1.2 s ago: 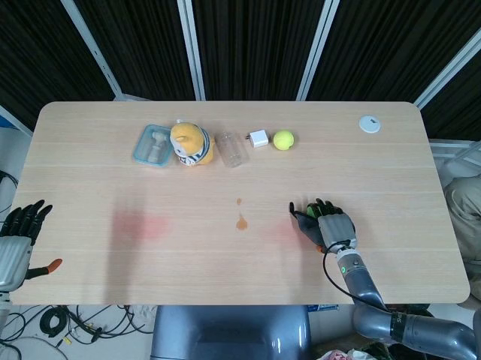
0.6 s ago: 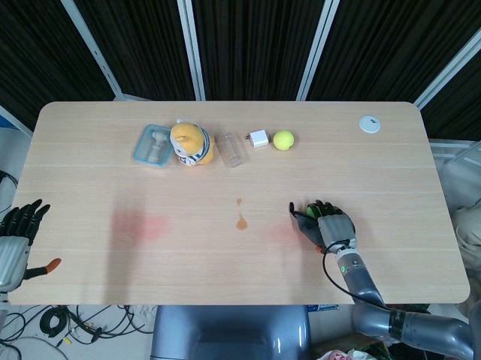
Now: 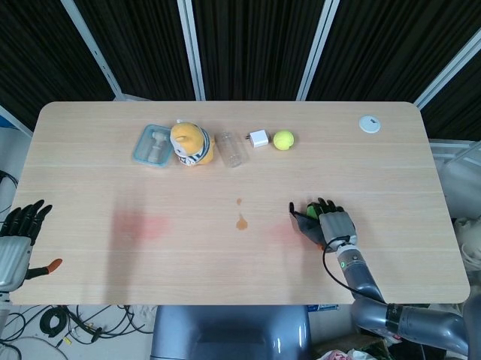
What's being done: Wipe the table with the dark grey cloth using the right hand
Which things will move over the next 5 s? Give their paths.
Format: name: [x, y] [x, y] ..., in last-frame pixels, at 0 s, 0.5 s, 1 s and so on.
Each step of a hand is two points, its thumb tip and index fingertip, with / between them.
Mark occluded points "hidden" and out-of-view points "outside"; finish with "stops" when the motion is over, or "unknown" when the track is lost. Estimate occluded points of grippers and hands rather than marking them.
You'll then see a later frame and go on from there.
dark grey cloth with green lining: [323, 223] [326, 223] [316, 224] [277, 229] [255, 229] [265, 217] [275, 206] [252, 219] [223, 238] [239, 230] [267, 210]
right robot hand: [319, 244]/[313, 202] [320, 234]/[317, 205] [307, 226]/[305, 213] [267, 232]/[265, 220] [246, 233]/[243, 221] [257, 219]/[254, 207] [267, 210]/[264, 197] [243, 224]/[241, 211] [216, 241]/[213, 229] [233, 231]/[230, 220] [261, 212]/[258, 199]

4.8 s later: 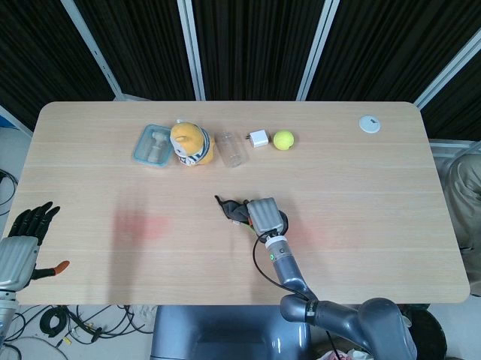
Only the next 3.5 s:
dark grey cloth with green lining: [256, 217] [283, 199] [264, 212] [236, 241] [256, 228] [285, 209] [315, 202] [327, 205]
left robot hand: [68, 262]/[59, 207] [69, 262]/[59, 207] [69, 263]/[60, 208] [68, 263]/[59, 208] [69, 263]/[59, 208] [69, 263]/[59, 208] [72, 263]/[64, 208] [86, 264]/[83, 210]
right robot hand: [250, 218]/[247, 206] [277, 202]/[275, 188] [254, 220]/[253, 209] [229, 252]/[228, 240] [250, 234]/[249, 223] [279, 210]/[277, 200] [308, 203]/[307, 190] [339, 211]/[340, 179]

